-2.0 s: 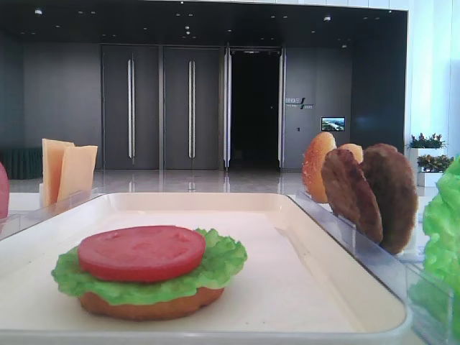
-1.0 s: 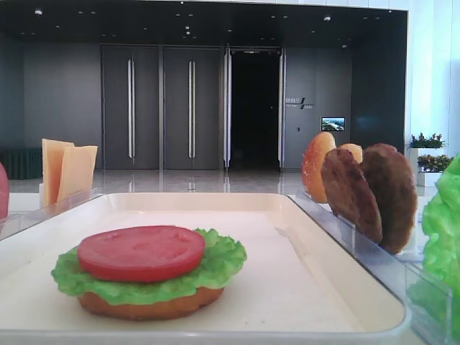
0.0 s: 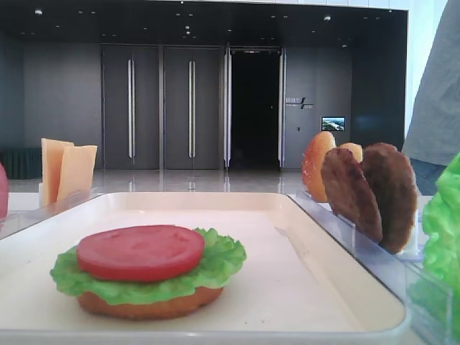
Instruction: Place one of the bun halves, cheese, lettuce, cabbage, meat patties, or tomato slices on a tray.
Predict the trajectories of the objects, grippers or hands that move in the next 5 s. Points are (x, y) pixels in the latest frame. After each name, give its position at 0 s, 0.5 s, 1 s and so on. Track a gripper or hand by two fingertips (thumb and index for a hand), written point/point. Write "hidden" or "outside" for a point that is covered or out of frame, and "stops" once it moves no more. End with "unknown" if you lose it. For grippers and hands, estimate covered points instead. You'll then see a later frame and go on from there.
robot's right gripper: outside outside outside (359, 24)/(406, 34) (340, 80)/(387, 89) (319, 121)/(365, 130) (314, 145)/(359, 153) (311, 150)/(355, 158) (315, 159)/(359, 164) (319, 182)/(362, 186) (335, 184)/(353, 186)

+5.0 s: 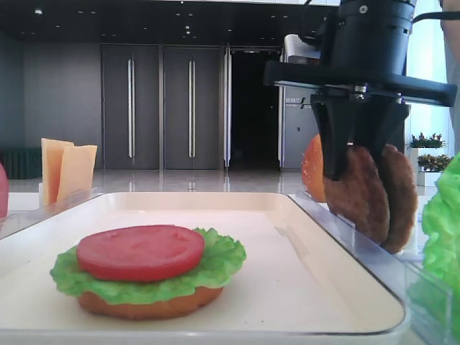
brown meat patty: (356, 195) (357, 193) (359, 106) (362, 89) (365, 72) (263, 66) (127, 63) (50, 84) (80, 147) (97, 173) (79, 171)
robot's right gripper: (332, 184)/(352, 186) (339, 183)/(354, 184) (349, 82)/(364, 85) (356, 60)/(372, 63) (355, 52)/(374, 56) (253, 6)/(278, 16) outside (48, 60)/(73, 79) (79, 122)/(98, 137) (94, 145)/(113, 158) (77, 137)/(95, 151)

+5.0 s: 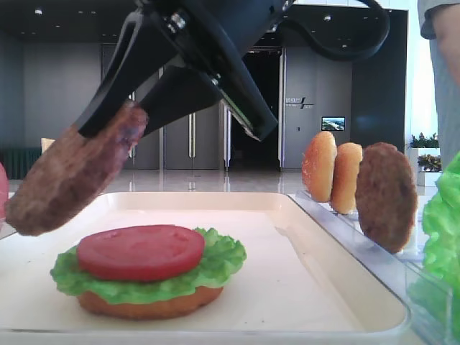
brown meat patty: (76, 170) (98, 123) (103, 154) (138, 190) (157, 210) (162, 221) (163, 235) stops
robot's right gripper: (77, 134)/(96, 149) (104, 96)/(118, 113) (117, 133)/(130, 150) (161, 183)/(174, 198) (161, 183)/(174, 198) (166, 179)/(203, 214) (207, 73)/(239, 102) (434, 46)/outside outside outside outside

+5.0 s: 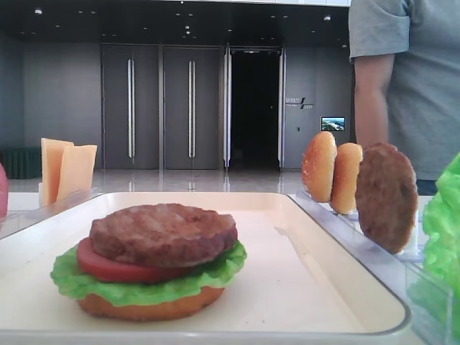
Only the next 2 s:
human hand: outside outside (438, 192)/(431, 201) (439, 190)/(431, 199) (430, 195)/(421, 203)

